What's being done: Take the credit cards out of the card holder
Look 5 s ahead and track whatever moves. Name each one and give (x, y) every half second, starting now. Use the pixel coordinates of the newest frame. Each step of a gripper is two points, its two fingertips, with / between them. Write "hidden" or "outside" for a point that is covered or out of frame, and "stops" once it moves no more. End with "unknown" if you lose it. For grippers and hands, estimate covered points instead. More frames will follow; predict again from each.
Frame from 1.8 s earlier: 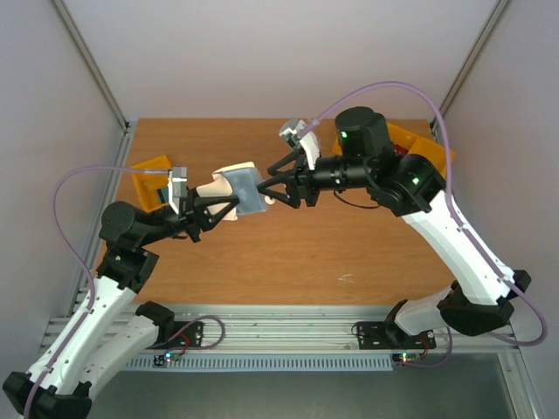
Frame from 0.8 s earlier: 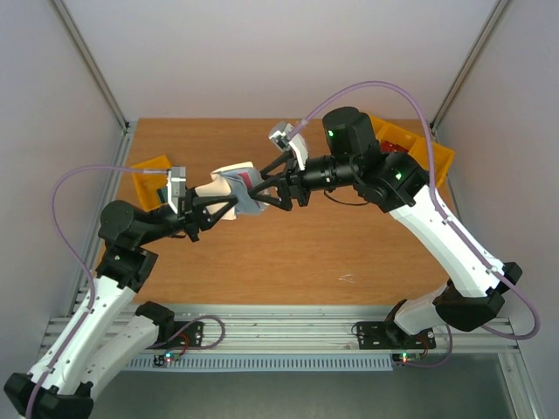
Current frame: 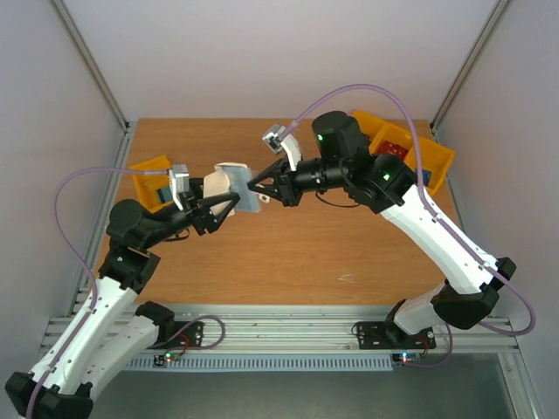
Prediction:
robot's left gripper: (227, 179)/(237, 196) (223, 179)/(241, 199) (222, 182)/(237, 192) (222, 183)/(239, 194) (225, 186)/(226, 186) (219, 184)/(233, 193) (224, 181)/(240, 192) (229, 183)/(237, 193) (229, 191)/(239, 201) stops
robot's right gripper: (249, 186)/(249, 186) (247, 195)/(247, 195) (247, 197)/(247, 197) (240, 190)/(240, 190) (244, 190)/(244, 190) (254, 184)/(254, 184) (237, 182)/(237, 182) (234, 184)/(234, 184) (238, 194)/(242, 182) (222, 197)/(233, 180) (230, 188)/(230, 188)

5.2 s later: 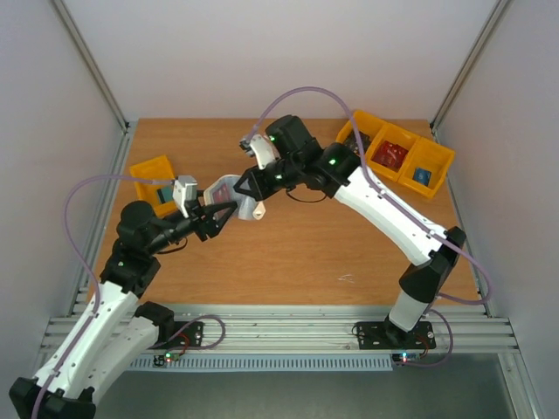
cream card holder with clear sleeves: (231, 197) (239, 205) (231, 206) (218, 201) (233, 197) (232, 197) (241, 196) (242, 197) (239, 195) (234, 196) (235, 200)
red VIP card: (223, 198) (228, 208) (222, 210) (214, 206) (227, 203) (227, 203) (234, 202) stops
robot's left gripper: (223, 192)/(235, 204) (222, 196)/(229, 204) (226, 200)/(227, 201) (216, 199)/(217, 199) (227, 198)/(227, 199) stops
robot's right gripper: (236, 189)/(236, 188) (249, 196)/(250, 195) (278, 181)/(283, 172) (243, 219)/(243, 209) (243, 207)/(243, 198) (238, 204)/(238, 204) (246, 200)/(246, 200) (254, 202)/(254, 200) (250, 201)/(251, 198) (245, 200)/(246, 193) (238, 202)/(238, 202)

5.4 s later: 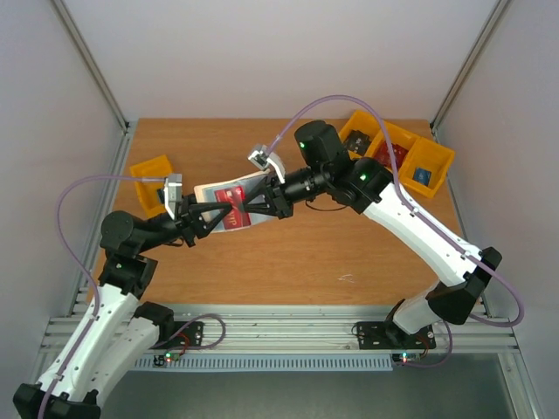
cream card holder with clear sleeves: (235, 203) (243, 197) (245, 195) (242, 192) (231, 187) (224, 179) (228, 168) (231, 162) (235, 162) (236, 172) (232, 181)
red VIP card: (232, 208) (243, 202) (246, 202) (270, 187) (337, 153) (391, 139) (392, 149) (390, 155) (390, 155) hidden hidden
robot's left gripper: (229, 200)/(230, 205) (232, 204)/(232, 205) (232, 204)/(232, 205) (231, 202)/(232, 202) (221, 194)/(222, 194) (217, 184)/(217, 184) (224, 167)/(224, 167) (224, 167)/(225, 167) (226, 171)/(227, 171) (219, 188)/(220, 189) (215, 197)/(215, 198)
robot's right gripper: (240, 207)/(240, 207) (254, 201)/(254, 201) (257, 200)/(257, 200) (272, 190)/(272, 190) (368, 141)/(368, 141) (399, 130)/(399, 130) (390, 151)/(390, 151) (391, 146)/(402, 146) (320, 114)/(330, 106) (286, 183)/(282, 161) (276, 181)/(276, 157)

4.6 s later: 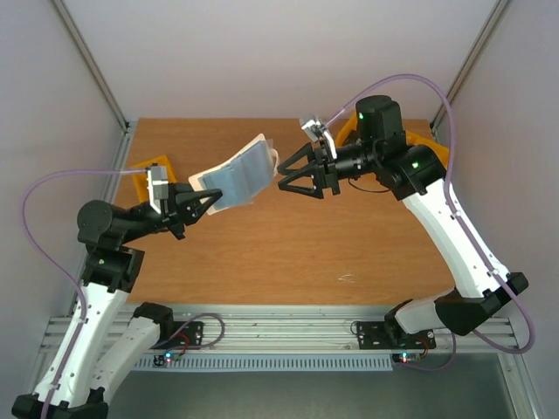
cream card holder with clear sleeves: (236, 176) (231, 182) (229, 186) (227, 189) (227, 184) (206, 182) (207, 185) (212, 191) (214, 189) (212, 189) (209, 191)
robot's left gripper: (218, 190)/(219, 191) (215, 197)/(215, 198) (212, 200)/(212, 201) (212, 192)/(212, 193) (211, 190)/(212, 191) (205, 181)/(219, 197) (208, 187)/(212, 190) (212, 192)/(212, 192) (213, 193)/(213, 193) (214, 194)/(214, 194) (208, 185)/(217, 199)
robot's right gripper: (282, 189)/(278, 167) (272, 182)/(272, 156) (255, 201)/(250, 176) (252, 210)/(247, 192) (252, 191)/(252, 188) (225, 190)/(226, 189) (225, 196)/(225, 194) (238, 196)/(239, 184) (244, 186)/(245, 180) (235, 190)/(237, 179) (221, 190)/(221, 189)

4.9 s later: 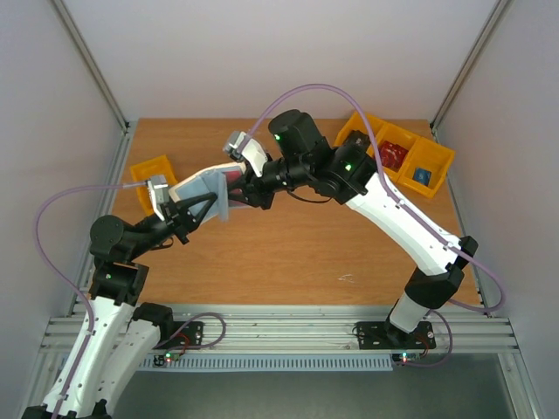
cream card holder with clear sleeves: (210, 190) (208, 192) (212, 189) (212, 188) (211, 187) (223, 181) (224, 192) (224, 201) (223, 195) (220, 190) (221, 188)
red VIP card: (234, 188) (229, 191) hidden hidden (228, 188) (241, 182) (243, 192) (242, 201) (240, 194) (238, 187) (239, 184)
robot's left gripper: (213, 192)/(215, 195) (200, 177)/(218, 196) (197, 178)/(218, 195) (202, 180)/(221, 201) (192, 182)/(207, 190) (197, 192)/(221, 215) (203, 187)/(221, 209) (214, 196)/(223, 228) (215, 203)/(215, 204) stops
robot's right gripper: (223, 196)/(224, 186) (220, 189)/(220, 187) (226, 186)/(227, 185) (221, 191)/(221, 190) (220, 190)/(221, 189) (248, 169)/(248, 168) (234, 197)/(234, 195) (238, 199)/(237, 198) (237, 203)/(235, 190) (253, 192)/(252, 174) (258, 186)/(258, 168)

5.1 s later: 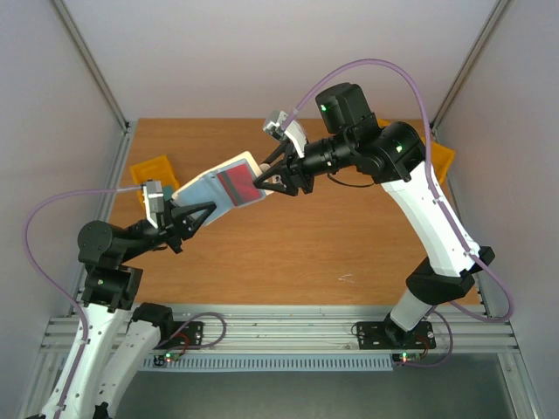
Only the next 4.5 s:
cream card holder with clear sleeves: (221, 188) (220, 187) (220, 187) (219, 187) (217, 193) (225, 188) (225, 198) (209, 178) (215, 177) (220, 189)
red VIP card: (239, 184) (240, 182) (237, 183) (231, 185) (209, 203) (219, 196) (217, 205) (200, 189) (208, 188) (216, 199)
robot's left gripper: (212, 201)/(213, 203) (213, 202)/(213, 203) (213, 202)/(214, 203) (213, 202)/(213, 204) (213, 204)/(214, 205) (211, 197)/(219, 220) (215, 207)/(216, 211) (204, 194)/(205, 195) (204, 195)/(205, 195) (215, 205)/(215, 206)
robot's right gripper: (258, 186)/(258, 168) (263, 188)/(263, 169) (263, 189)/(264, 169) (254, 189)/(255, 167) (232, 208)/(230, 186) (237, 190)/(237, 189) (239, 201)/(239, 200) (262, 173)/(267, 160) (227, 216)/(226, 203) (230, 199)/(229, 189)

